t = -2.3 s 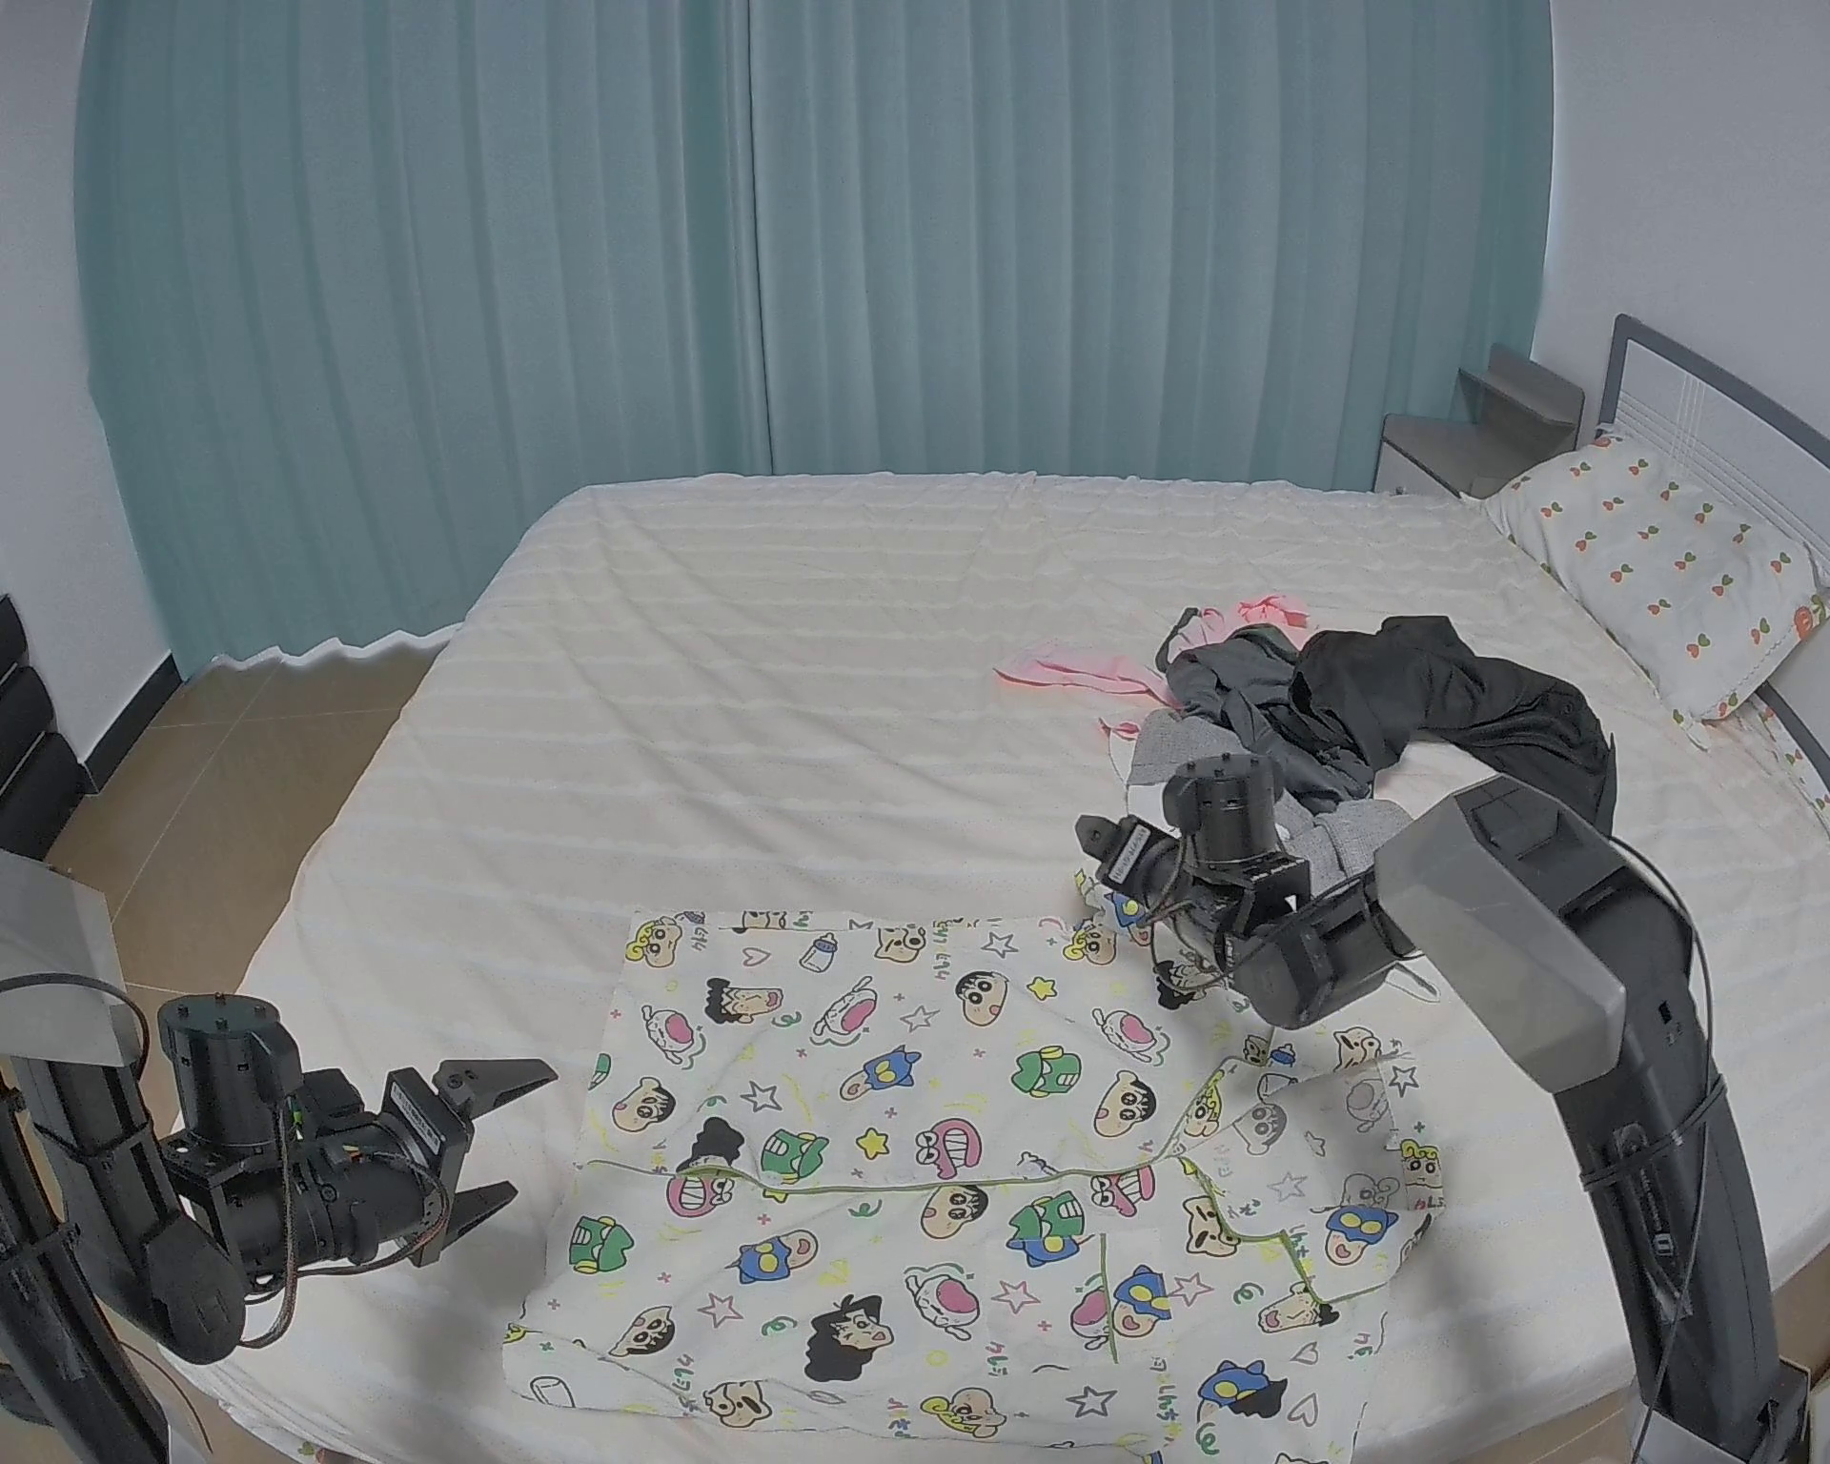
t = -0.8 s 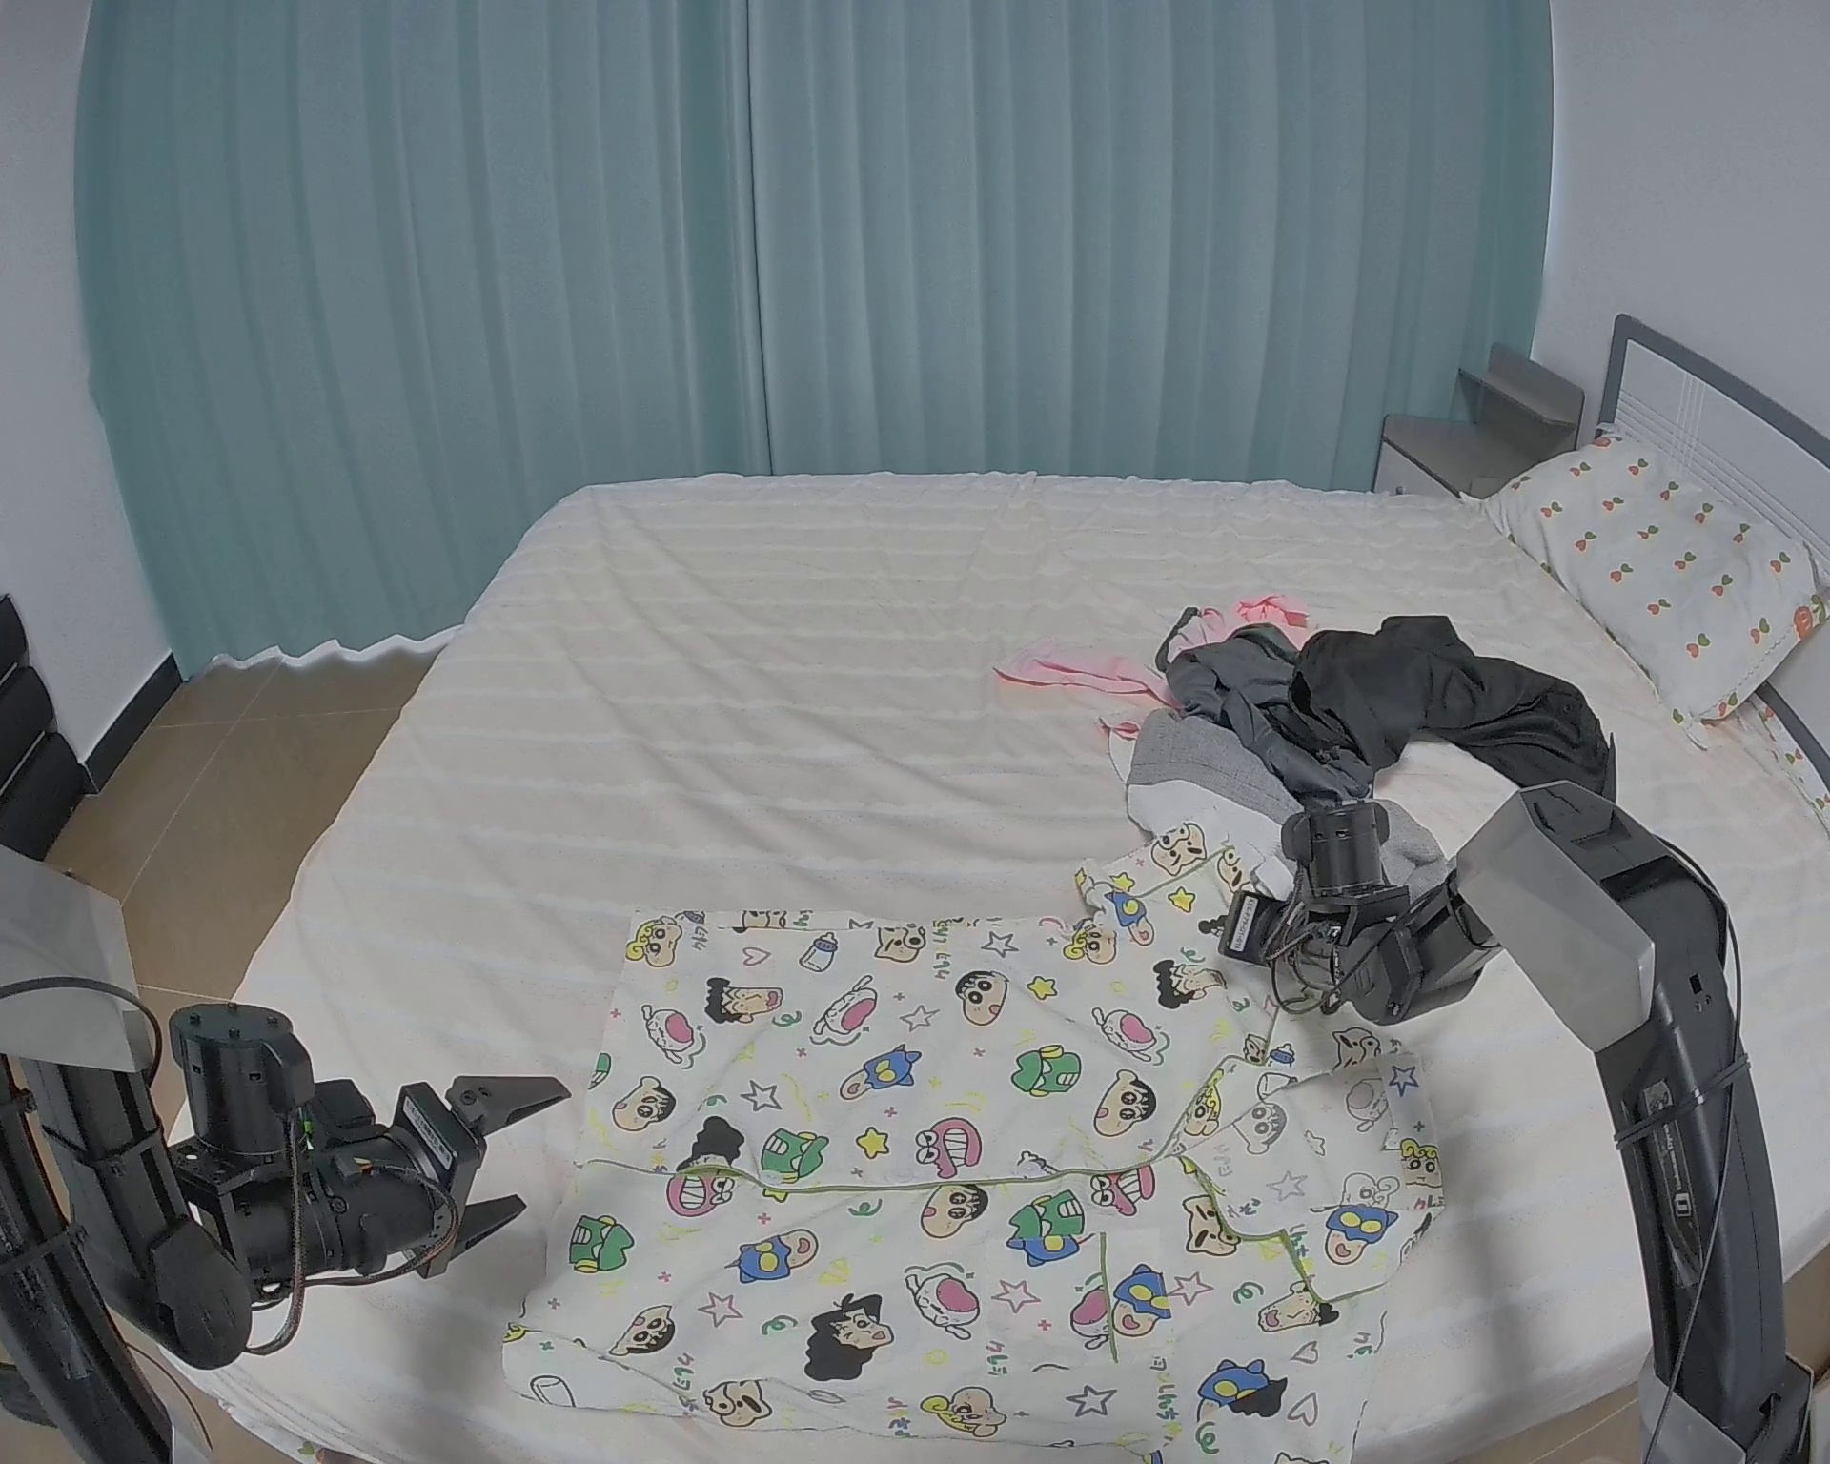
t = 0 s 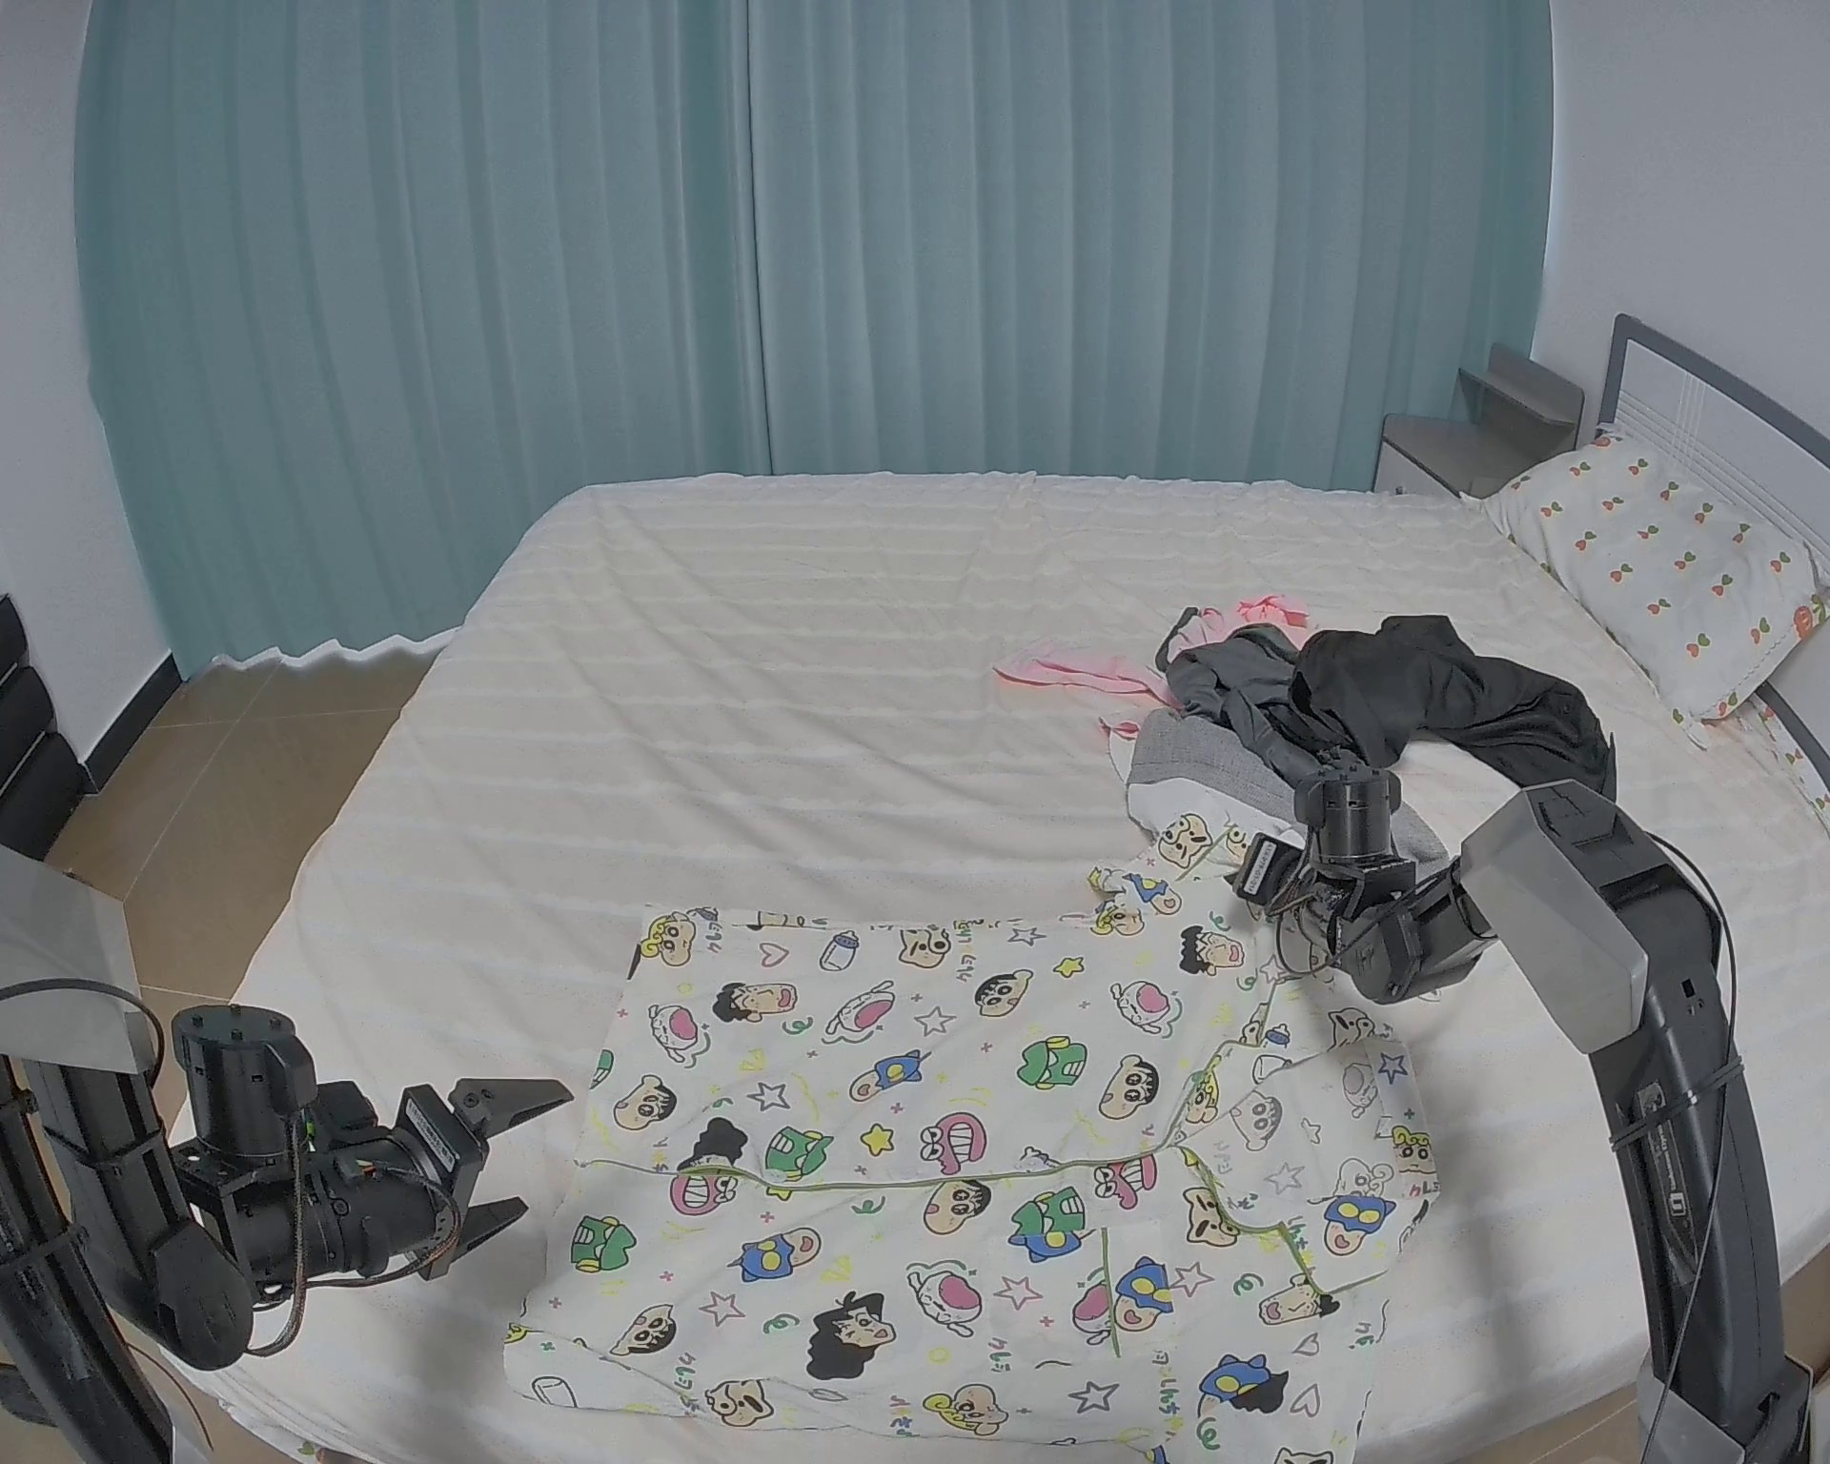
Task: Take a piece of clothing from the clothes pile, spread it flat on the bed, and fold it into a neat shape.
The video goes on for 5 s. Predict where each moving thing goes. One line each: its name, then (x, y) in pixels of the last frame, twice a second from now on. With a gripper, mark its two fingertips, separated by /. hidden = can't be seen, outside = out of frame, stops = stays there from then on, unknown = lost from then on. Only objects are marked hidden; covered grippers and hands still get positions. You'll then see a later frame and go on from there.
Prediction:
cartoon print pajama shirt: (992, 1178) (992, 1178) (992, 1150) (987, 1052) (984, 1021) stops
robot's left gripper: (522, 1204)/(565, 1097) (521, 1205)/(564, 1098) (517, 1201)/(560, 1094) (516, 1204)/(566, 1104) (535, 1204)/(636, 1150) (575, 1210)/(686, 1164) (584, 1225)/(682, 1154) (601, 1207)/(691, 1117) (601, 1203)/(701, 1123) (618, 1159)/(622, 1156) (611, 1123)/(615, 1120)
robot's right gripper: (1278, 863)/(1282, 864) (1231, 861)/(1323, 898) (1266, 907)/(1363, 951) (1271, 1070)/(1376, 1111) (1281, 1134)/(1385, 1166) (1277, 1160)/(1384, 1189) (1267, 1169)/(1376, 1196) (1268, 1169)/(1376, 1195) (1270, 1167)/(1379, 1194) (1263, 1175)/(1375, 1197) (1235, 1276)/(1354, 1268)

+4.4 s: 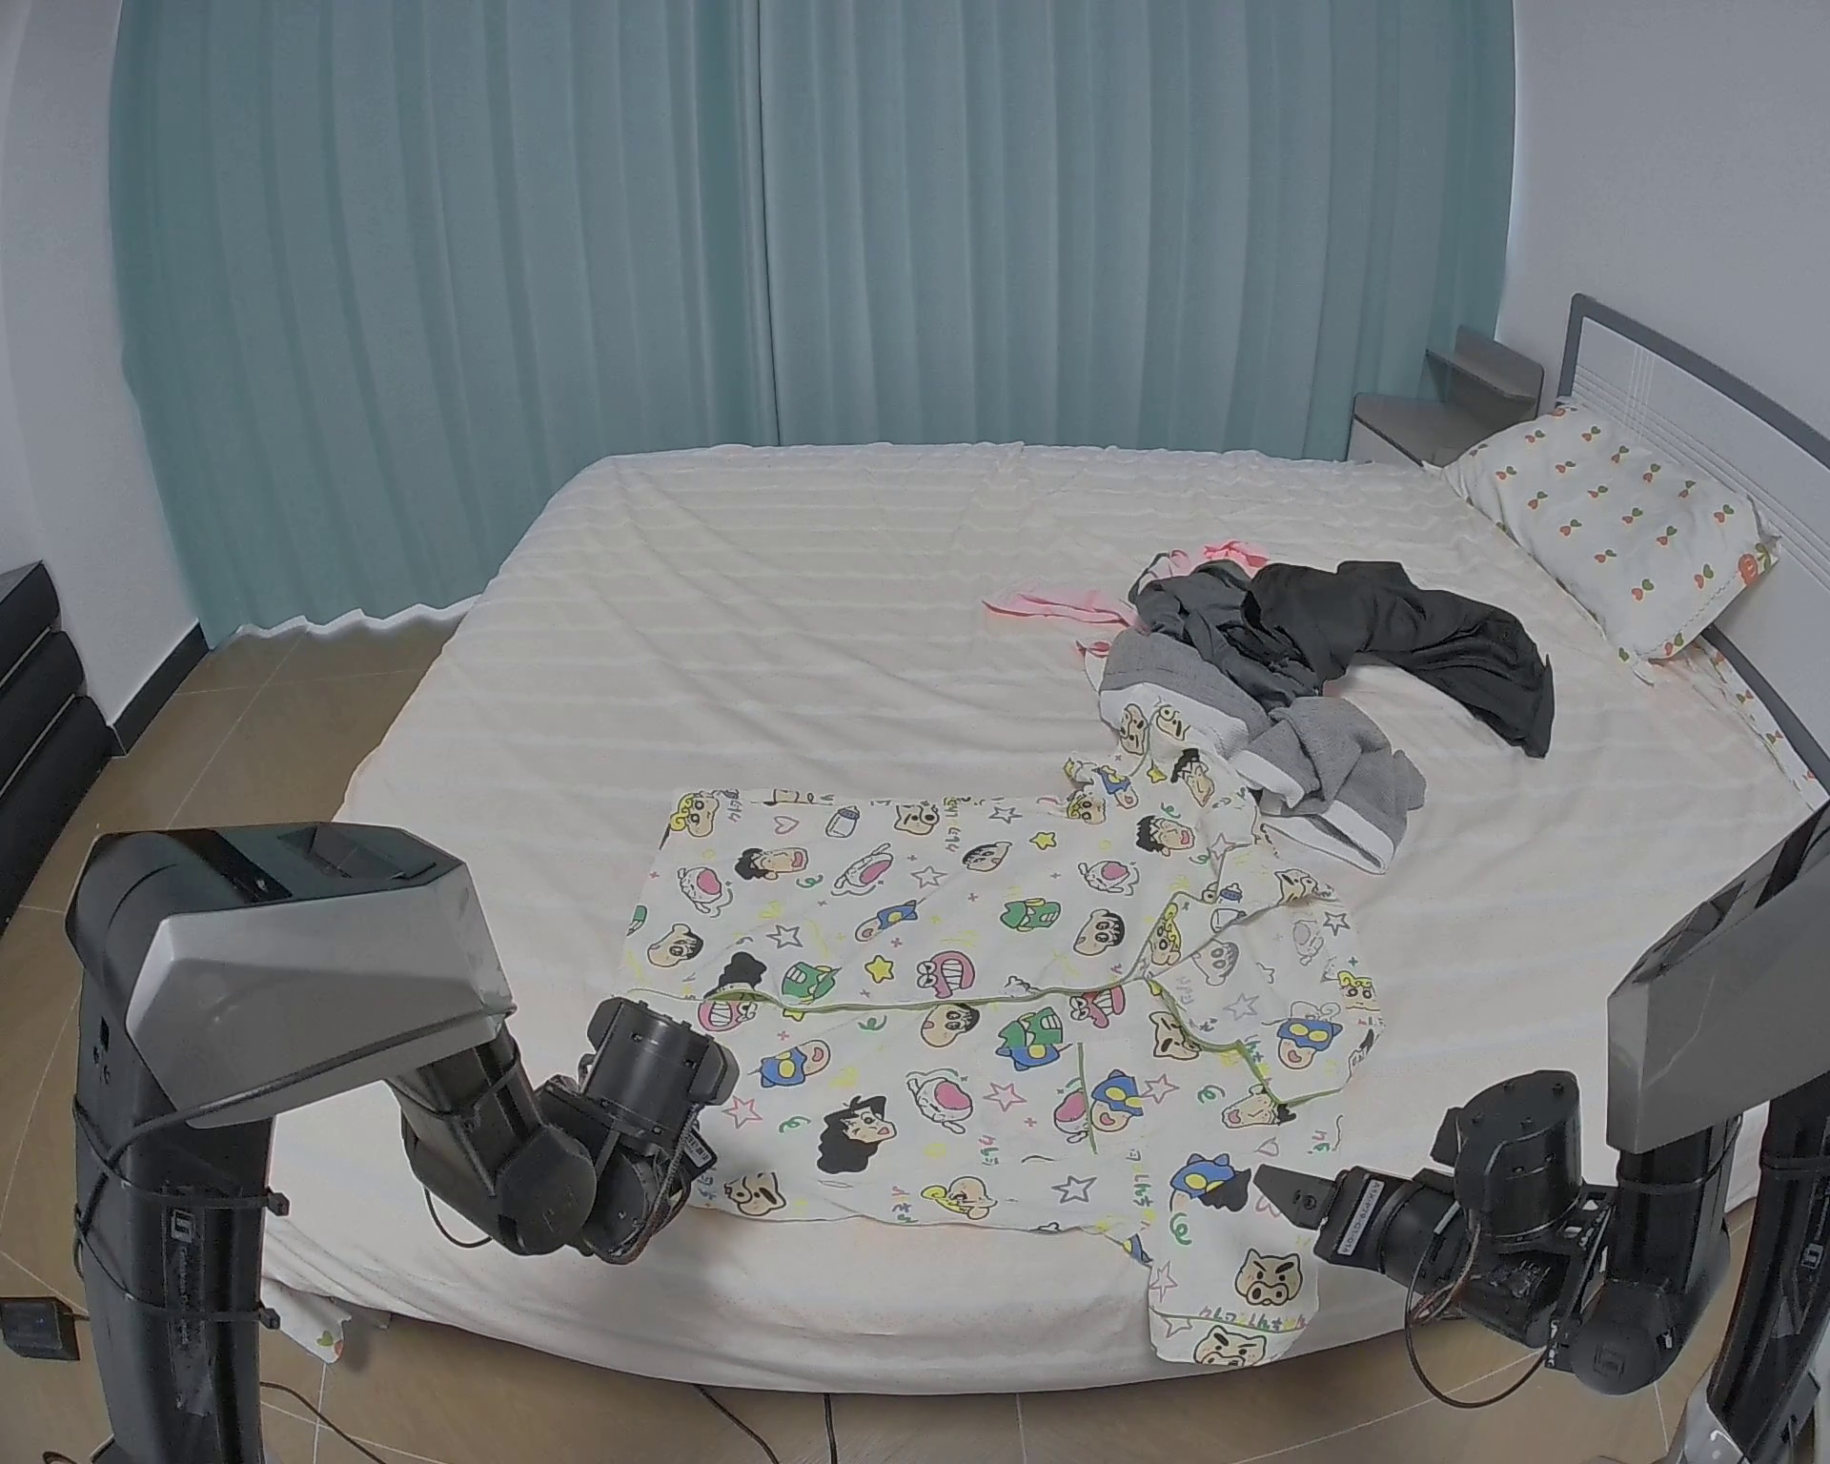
cartoon print pajama shirt: (984, 1021) (976, 1016) (964, 1011) (958, 1009) (960, 1011) (963, 1022) (957, 1042) (952, 1073) (949, 1093) (954, 1082) (966, 1046)
robot's left gripper: (628, 1170)/(640, 1161) (610, 1129)/(614, 1126) (574, 1107)/(578, 1104) (571, 1123)/(574, 1120) (577, 1129)/(580, 1126) (578, 1167)/(581, 1164) (573, 1216)/(578, 1214) (563, 1257)/(568, 1256) (558, 1284)/(563, 1283) (568, 1200)/(573, 1199) (577, 1148)/(582, 1146)
robot's right gripper: (1266, 1170)/(1376, 1196) (1243, 1250)/(1361, 1247) (1216, 1299)/(1333, 1284) (1171, 1271)/(1286, 1255) (1211, 1255)/(1217, 1254) (1251, 1277)/(1257, 1276) (1263, 1294)/(1269, 1293) (1280, 1336)/(1285, 1334) (1276, 1362)/(1282, 1360) (1271, 1268)/(1277, 1267) (1286, 1163)/(1292, 1162)

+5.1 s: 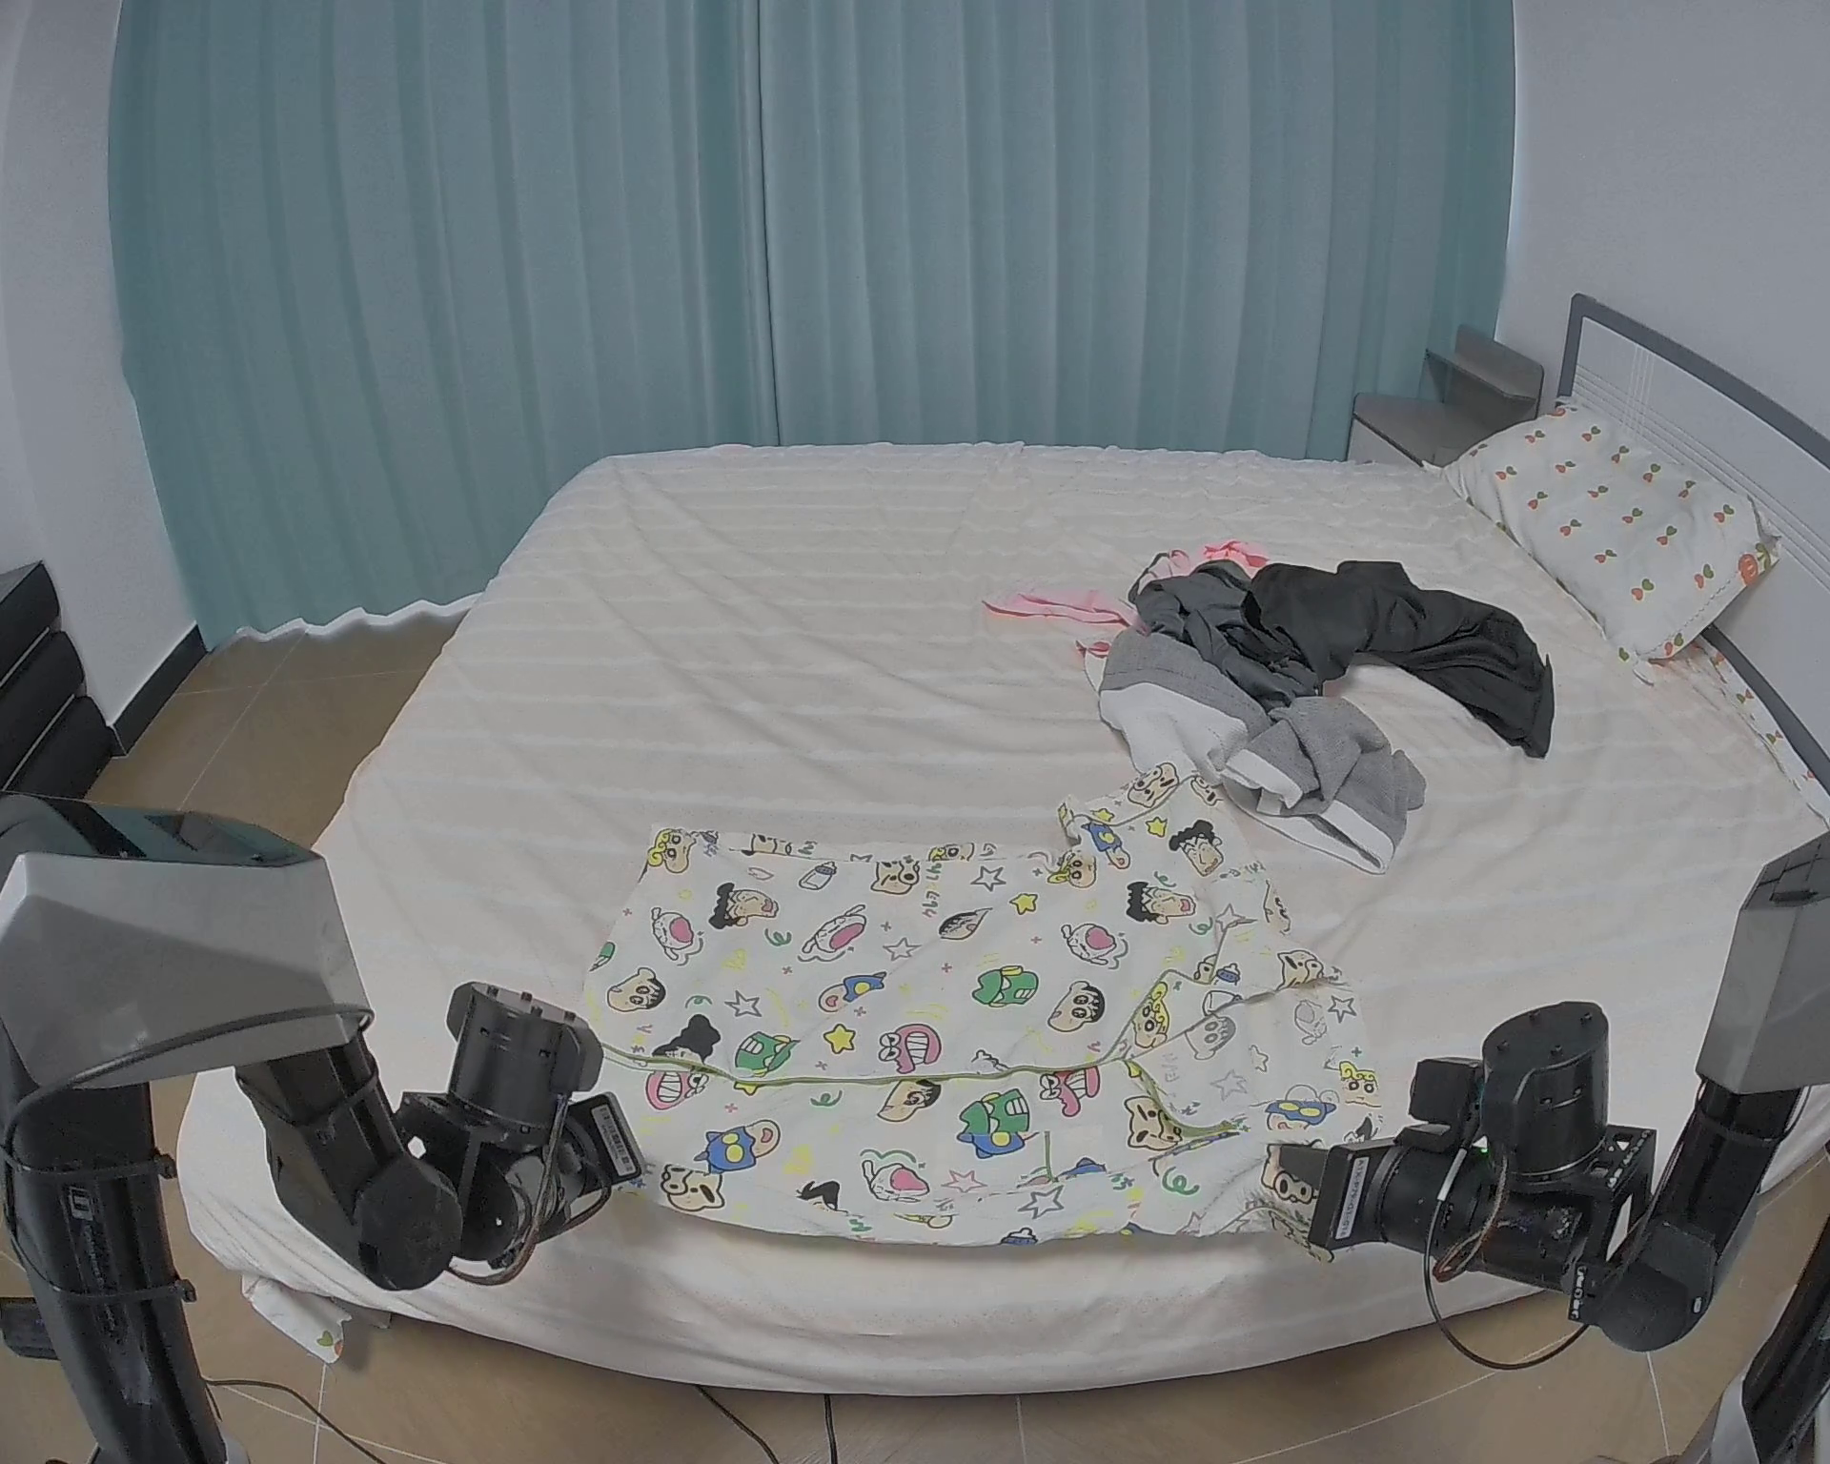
cartoon print pajama shirt: (969, 1038) (975, 1012) (987, 1004) (984, 1024) (984, 1052) (984, 1049) (987, 1032) (980, 1033) (973, 1034) stops
robot's left gripper: (581, 1131)/(586, 1129) (581, 1065)/(586, 1062) (545, 1093)/(550, 1091) (526, 1133)/(531, 1131) (521, 1182)/(526, 1181) (533, 1156)/(538, 1154) (565, 1102)/(570, 1100) (604, 1074)/(608, 1072) (632, 1046)/(637, 1044) (585, 1057)/(691, 1000) (536, 1065)/(625, 986)
robot's right gripper: (1290, 1144)/(1295, 1143) (1315, 1106)/(1320, 1106) (1345, 1133)/(1351, 1133) (1354, 1169)/(1359, 1168) (1372, 1206)/(1377, 1205) (1366, 1197)/(1371, 1197) (1331, 1136)/(1337, 1136) (1315, 1105)/(1321, 1106) (1304, 1078)/(1310, 1078) (1294, 1068)/(1300, 1069) (1259, 1034)/(1363, 1067)

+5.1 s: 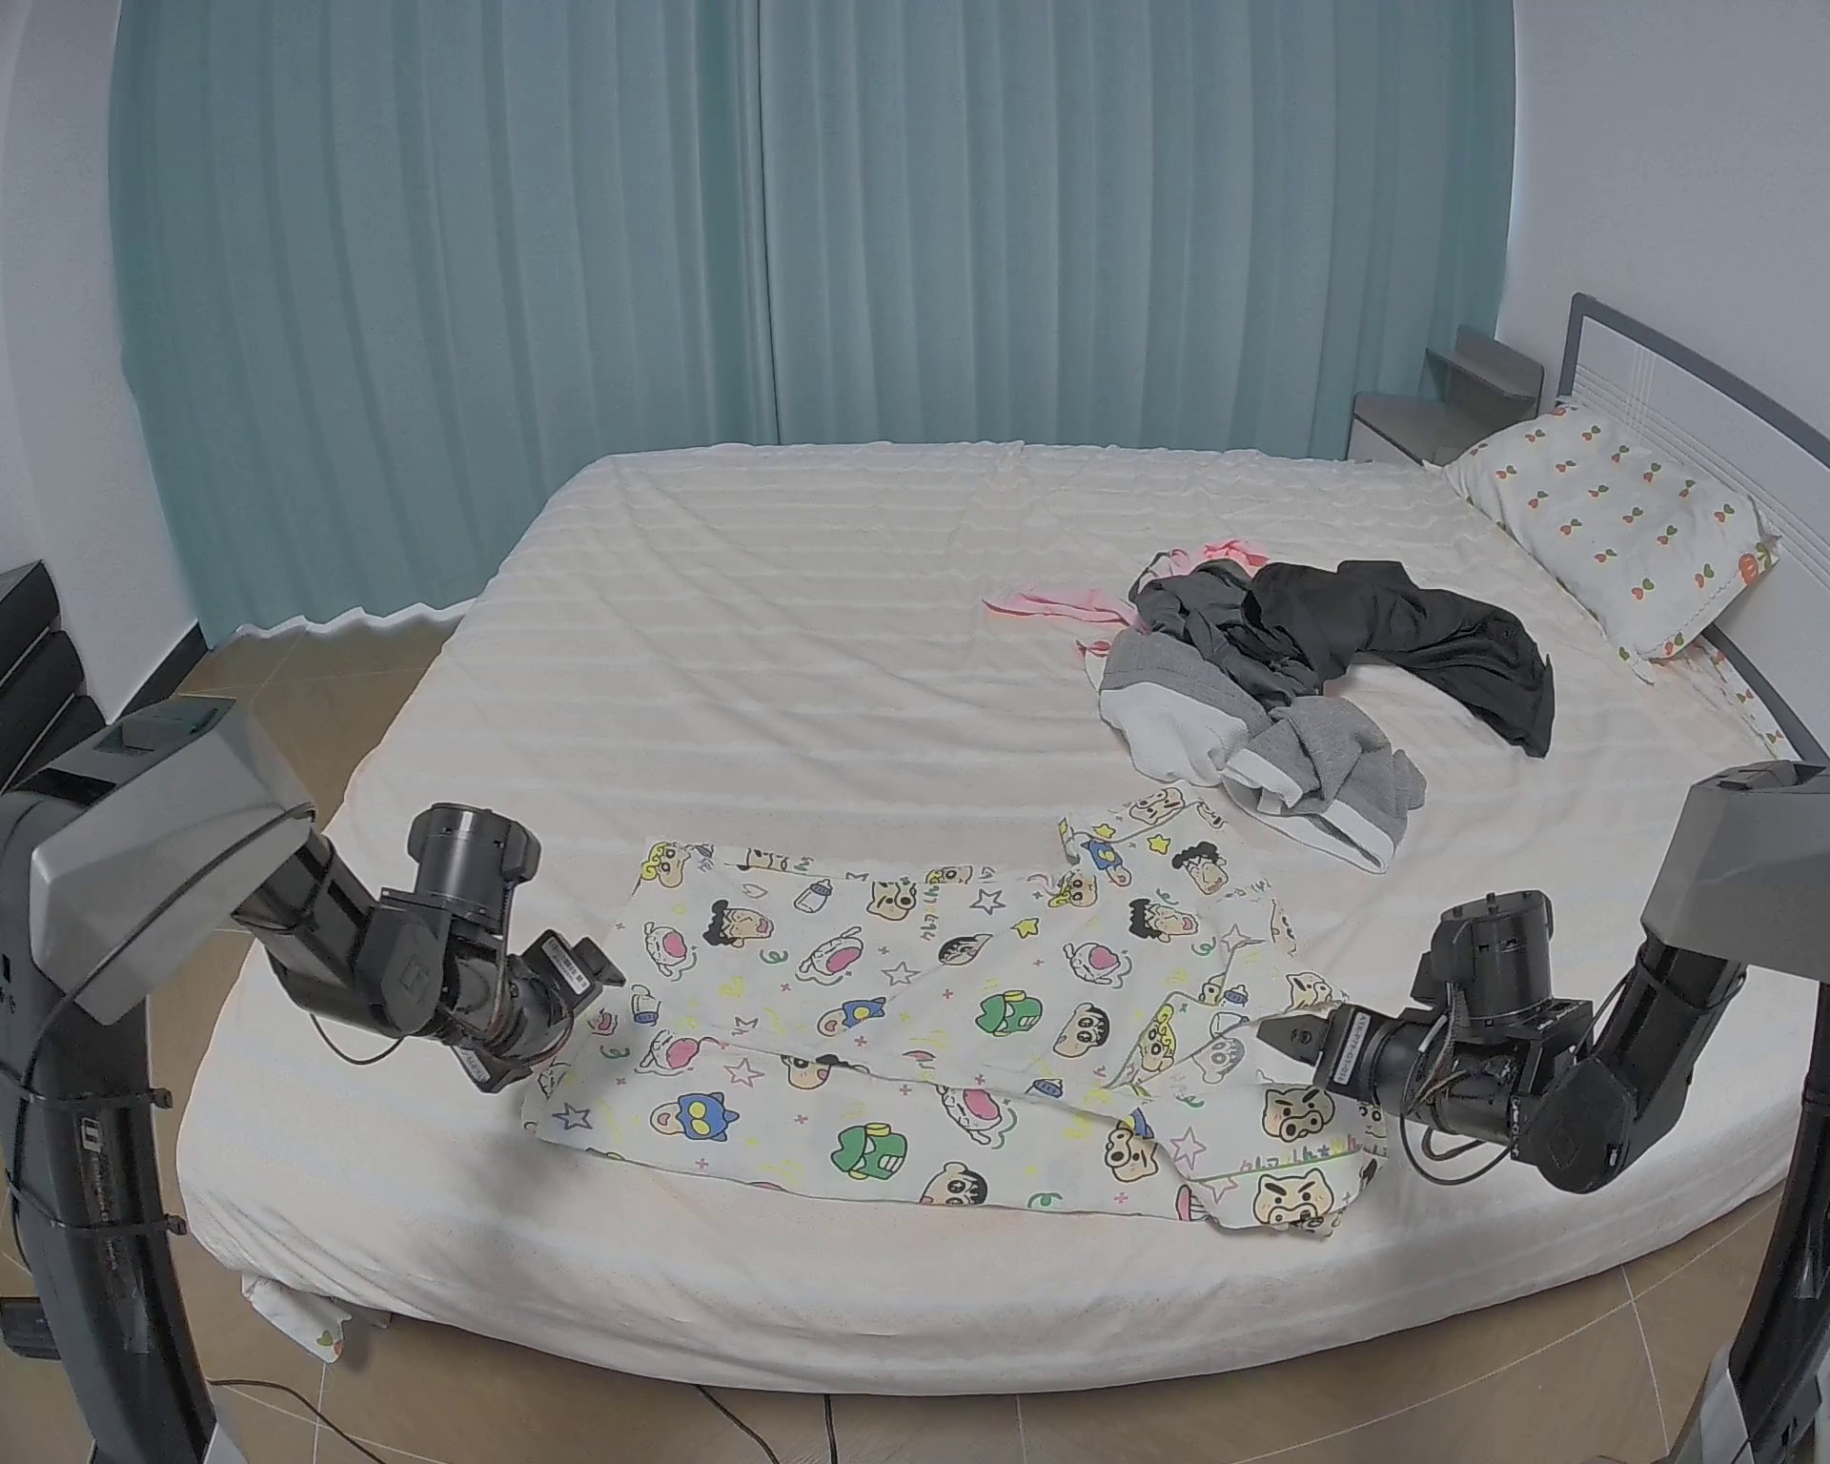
robot's left gripper: (523, 1074)/(608, 990) (514, 1072)/(567, 963) (508, 1067)/(552, 962) (511, 1089)/(556, 985) stops
robot's right gripper: (1275, 1023)/(1376, 1061) (1316, 1026)/(1407, 1082) (1268, 1071)/(1351, 1127) (1273, 1089)/(1353, 1145) (1237, 1094)/(1314, 1154) (1237, 1081)/(1312, 1144) (1249, 1066)/(1317, 1128) (1284, 1086)/(1287, 1089) (1302, 1002)/(1305, 1005) (1282, 985)/(1285, 988) (1264, 985)/(1300, 1019)

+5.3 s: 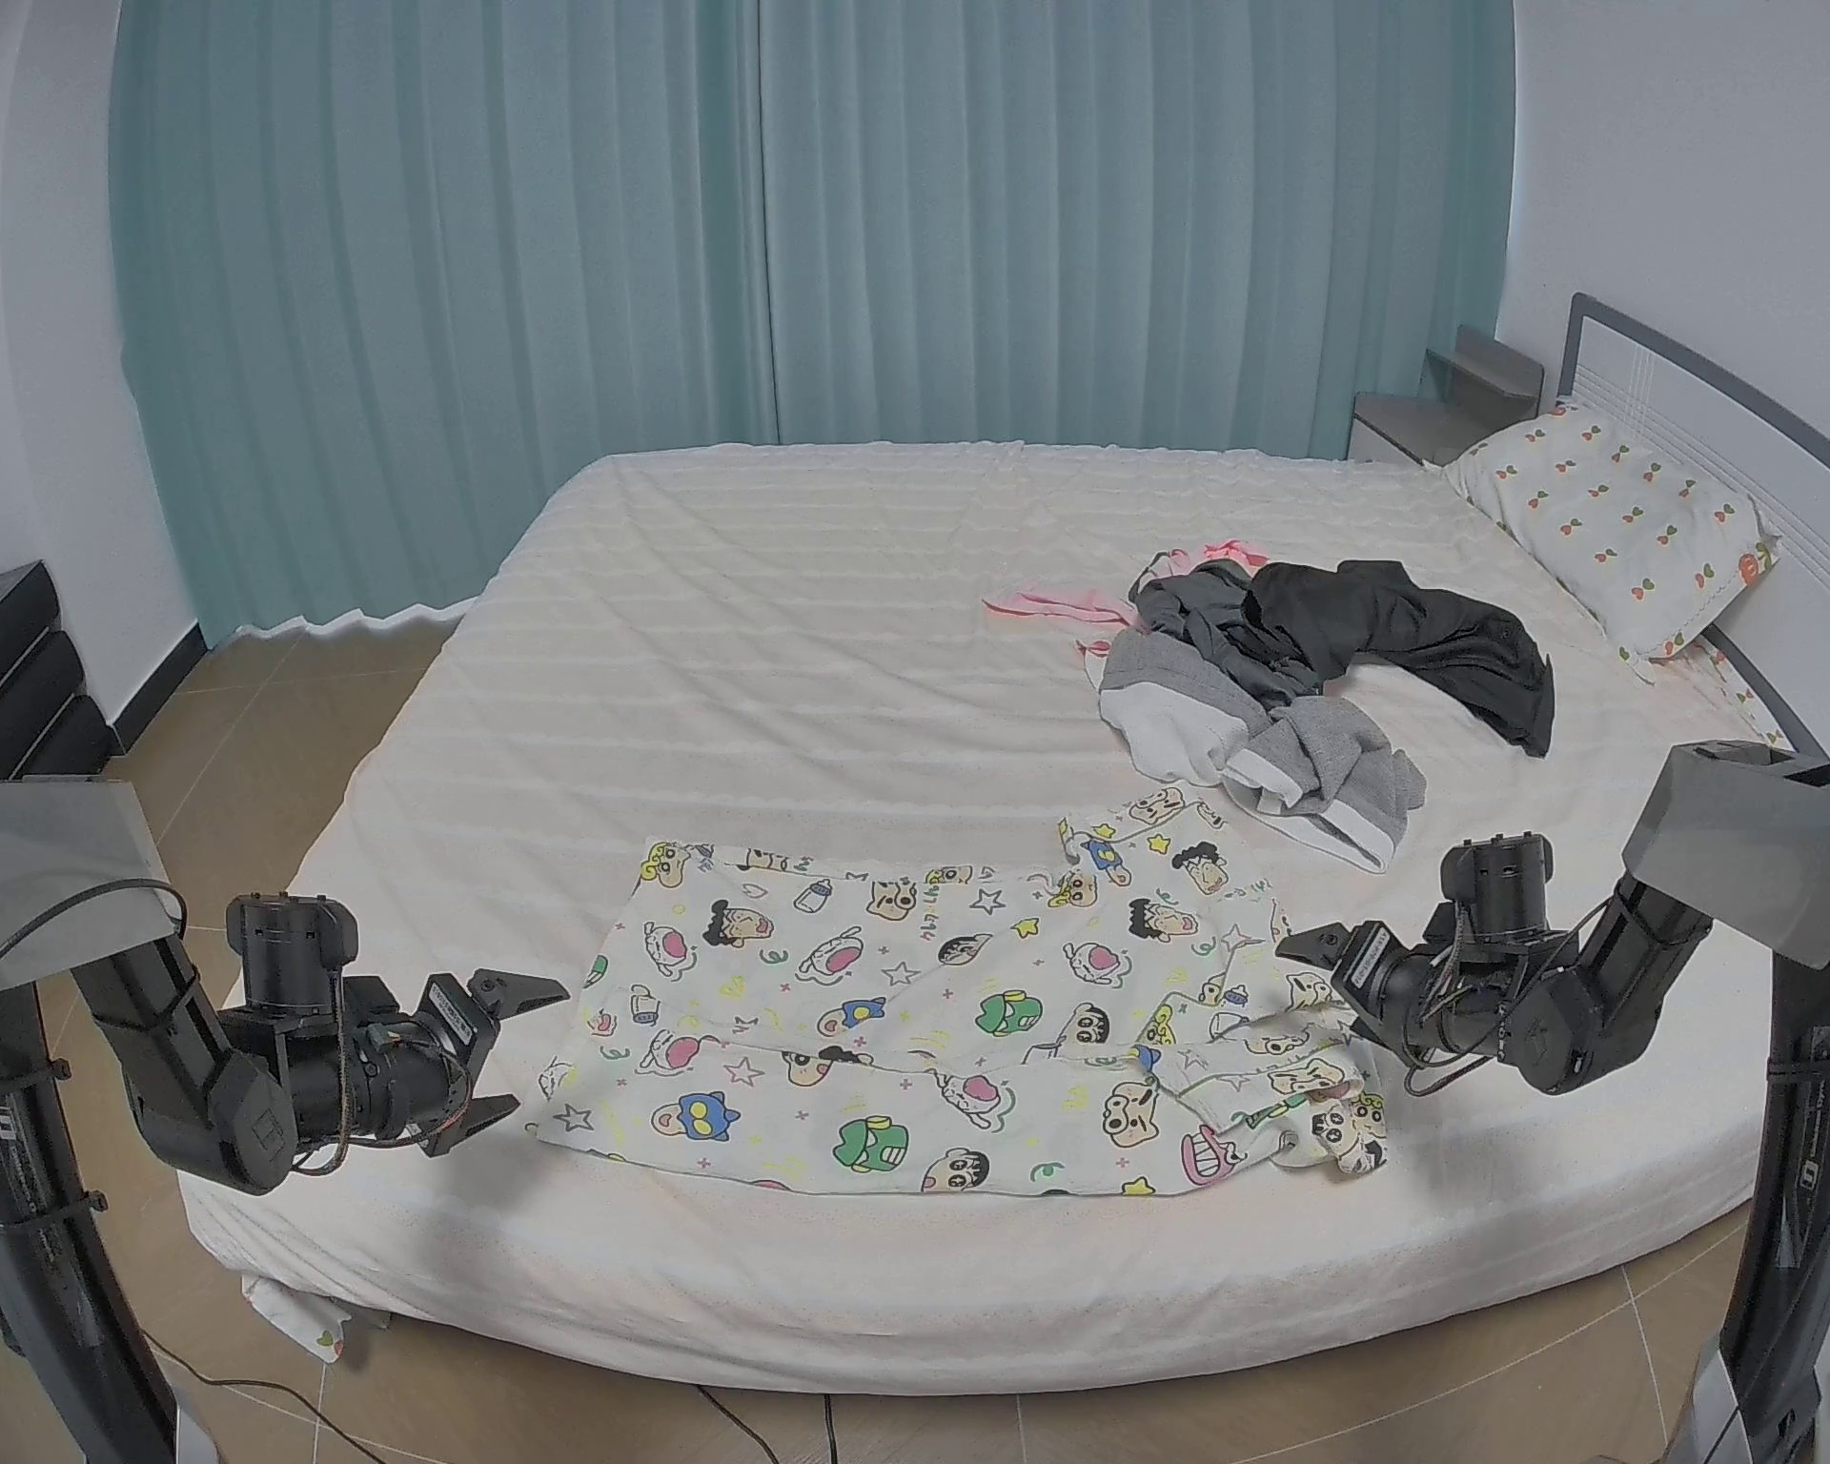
robot's right gripper: (1289, 947)/(1359, 1022) (1246, 953)/(1318, 1046) (1208, 1032)/(1286, 1117) (1199, 1087)/(1288, 1161) (1244, 1100)/(1334, 1173) (1293, 1100)/(1390, 1155) (1273, 1063)/(1369, 1114) (1319, 1080)/(1324, 1083) (1310, 1064)/(1315, 1066) (1325, 1043)/(1331, 1046) (1310, 1084)/(1316, 1088)

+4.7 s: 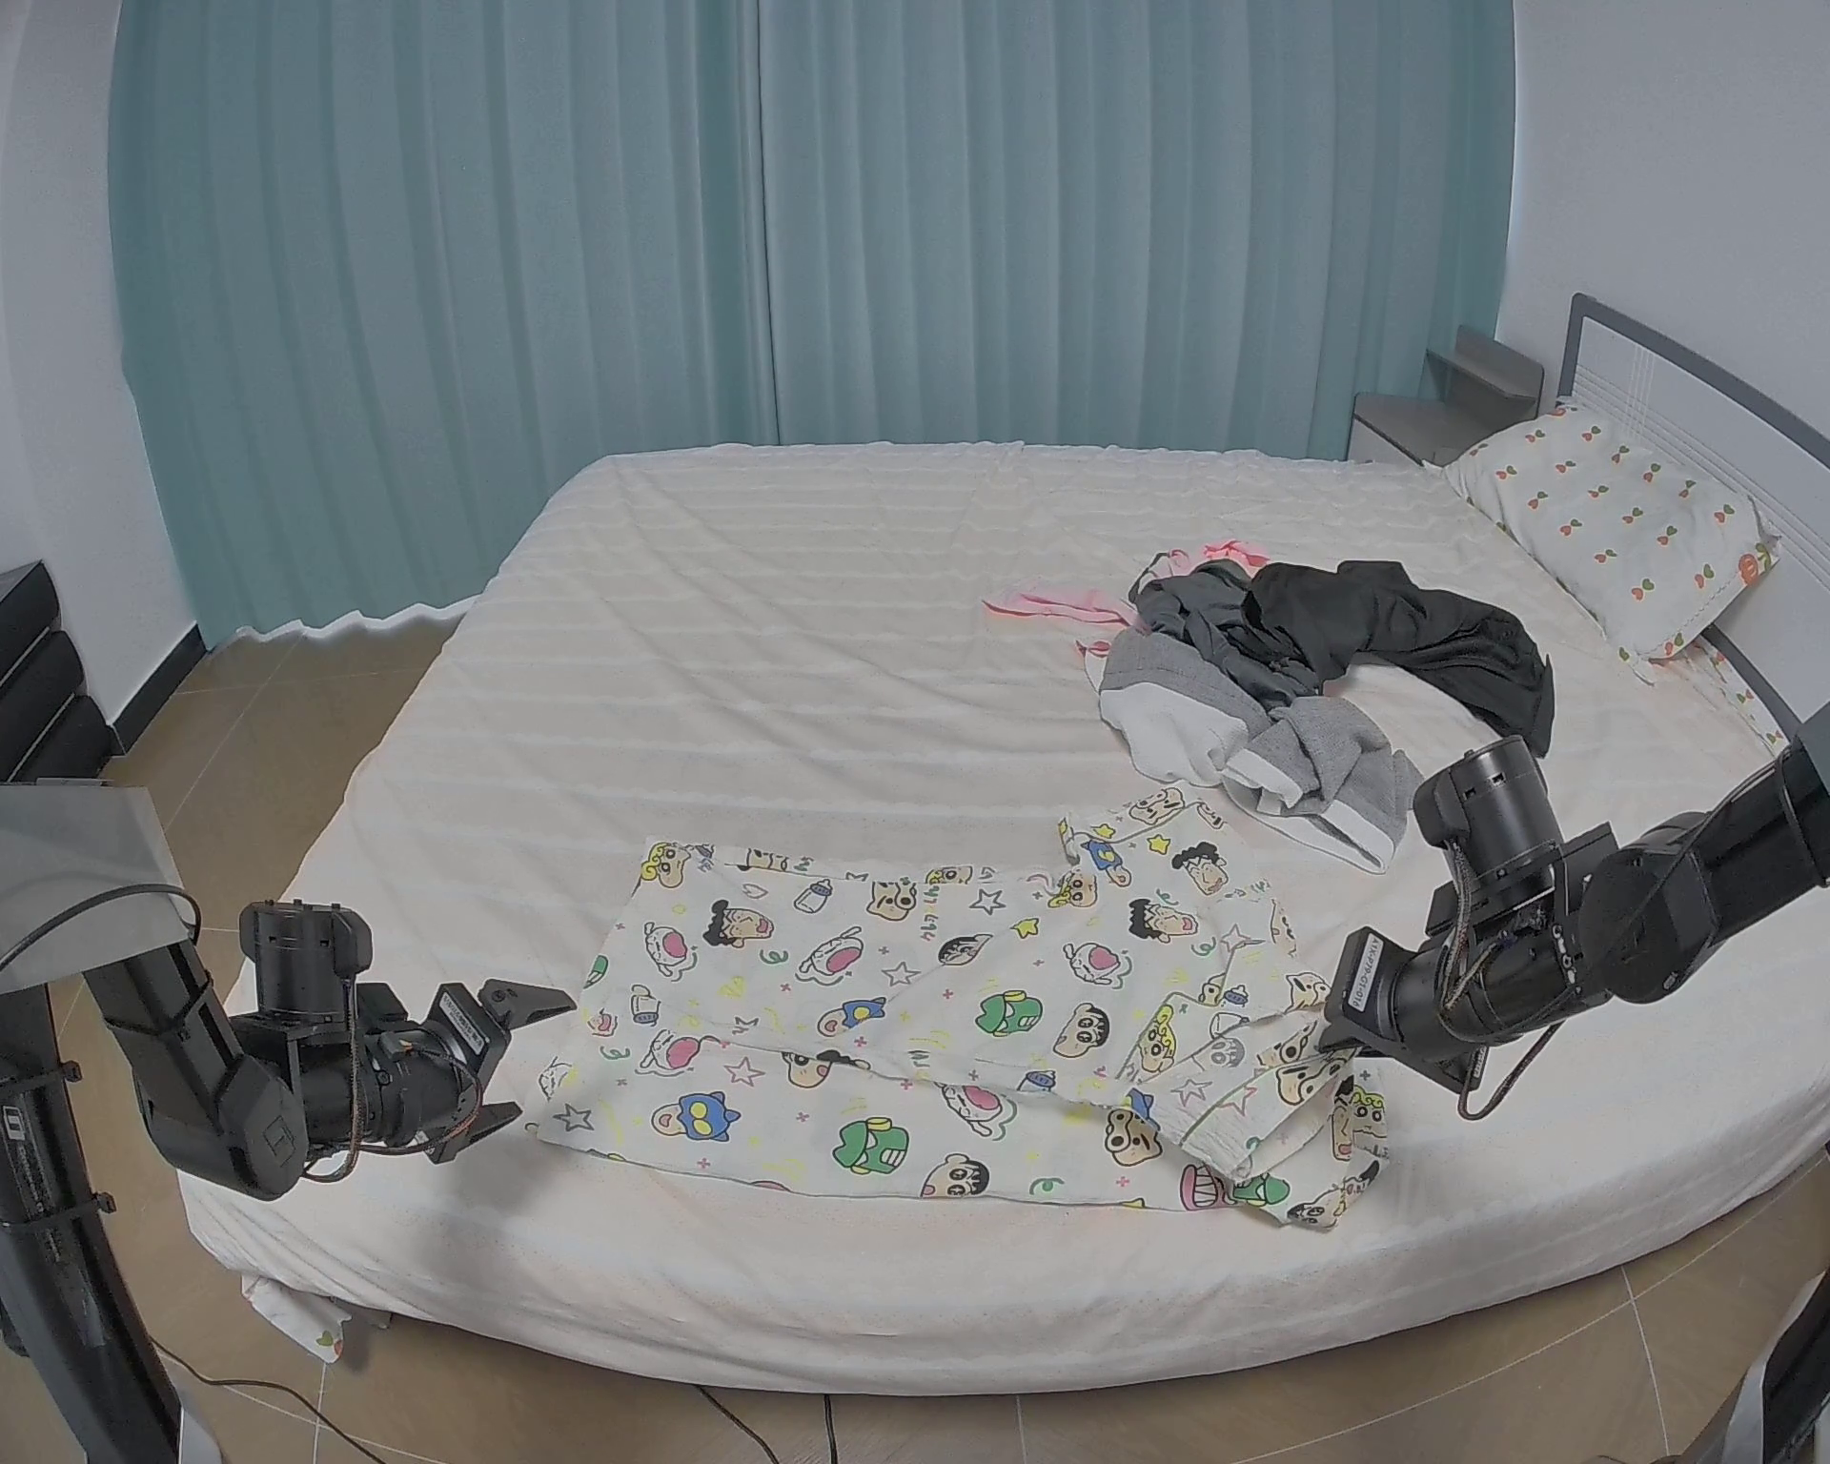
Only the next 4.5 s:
cartoon print pajama shirt: (969, 1032) (969, 1035) (969, 1038) (969, 1038) (969, 1038) (969, 1038) (969, 1033) (969, 1032) (969, 1034) (969, 1072)
robot's right gripper: (1324, 1046)/(1329, 1049) (1294, 1125)/(1343, 1148) (1234, 1127)/(1362, 1171) (1223, 1170)/(1348, 1215) (1215, 1105)/(1322, 1168) (1286, 1111)/(1291, 1114) (1283, 1054)/(1288, 1058) (1252, 1011)/(1318, 1068) (1302, 978)/(1384, 1061) (1414, 965)/(1492, 1060)

